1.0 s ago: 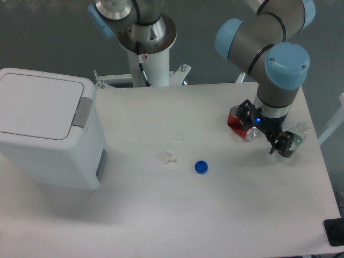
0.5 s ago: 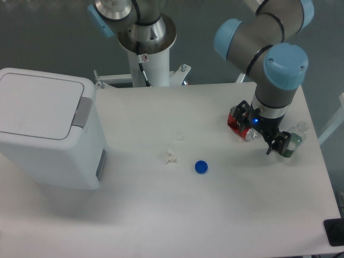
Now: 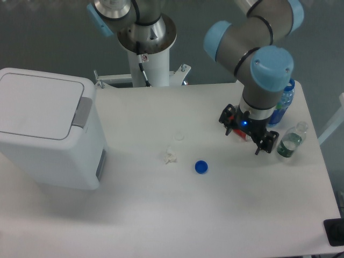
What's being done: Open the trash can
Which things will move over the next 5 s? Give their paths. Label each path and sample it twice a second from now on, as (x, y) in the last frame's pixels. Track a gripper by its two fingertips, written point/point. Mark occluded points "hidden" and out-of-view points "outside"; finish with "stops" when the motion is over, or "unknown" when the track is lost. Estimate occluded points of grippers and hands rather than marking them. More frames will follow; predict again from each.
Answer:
gripper: (257, 152)/(230, 135) (237, 138)/(206, 127) (221, 127)/(197, 121) (183, 126)/(172, 124) (147, 121)/(140, 118) (129, 109)/(128, 109) (114, 110)/(113, 110) (95, 110)/(94, 109) (89, 113)/(88, 112) stops

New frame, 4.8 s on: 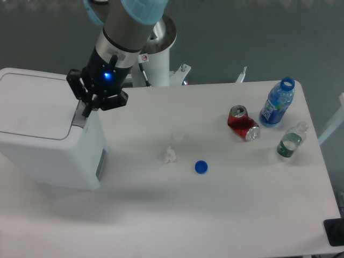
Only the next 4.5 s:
white trash can lid: (38, 106) (38, 106) (38, 106) (11, 88) (3, 84) stops
gripper: (87, 114)/(85, 113) (87, 114)/(86, 113) (85, 114)/(84, 113) (86, 114)/(84, 113) (86, 116)/(85, 115) (89, 115)/(84, 113) (119, 118)/(104, 112) (175, 124)/(140, 112) (223, 140)/(191, 133) (243, 159)/(214, 145)

